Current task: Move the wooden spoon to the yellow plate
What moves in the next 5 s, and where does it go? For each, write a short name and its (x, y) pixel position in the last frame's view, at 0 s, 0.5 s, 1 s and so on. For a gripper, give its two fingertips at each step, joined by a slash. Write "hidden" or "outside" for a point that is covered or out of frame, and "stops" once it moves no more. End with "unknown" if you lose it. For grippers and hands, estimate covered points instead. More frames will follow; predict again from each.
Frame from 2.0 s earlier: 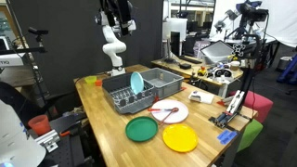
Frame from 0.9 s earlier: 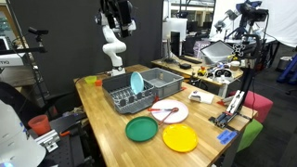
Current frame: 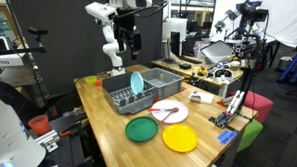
gripper: (135, 59)/(123, 51) (141, 64)/(128, 59) (148, 80)/(135, 76) (149, 79)/(136, 76) (145, 85)/(134, 81) (154, 94)/(143, 90) (157, 94)/(145, 90) (158, 95)/(148, 91) (165, 104)/(155, 100) (172, 111)/(161, 106) (174, 112)/(163, 108)

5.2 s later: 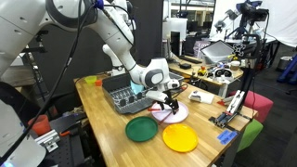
wooden spoon: (169, 115) (169, 115) (169, 115) (170, 115) (172, 111) (170, 111) (167, 112) (164, 114) (162, 114) (164, 115) (173, 120)
gripper: (174, 114)/(163, 110) (175, 117)/(164, 113) (173, 117)/(166, 115) (170, 117)/(169, 116) (173, 114)/(171, 113) (172, 109)/(170, 108) (167, 111)/(166, 110) (164, 117)/(163, 116) (162, 117)/(162, 116) (162, 117)/(162, 116) (173, 125)/(173, 123)

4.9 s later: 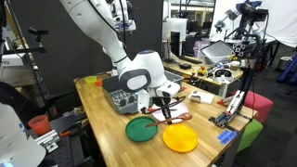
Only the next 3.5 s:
wooden spoon: (171, 119) (178, 122) (176, 127) (176, 127) (179, 128) (181, 135) (187, 135) (187, 139)
gripper: (170, 123)/(169, 122) (177, 126)/(176, 125) (175, 130)/(174, 129) (175, 130)/(174, 128) (177, 132)/(177, 130) (178, 138)/(178, 136) (184, 138)/(184, 136) (185, 142)/(185, 141)

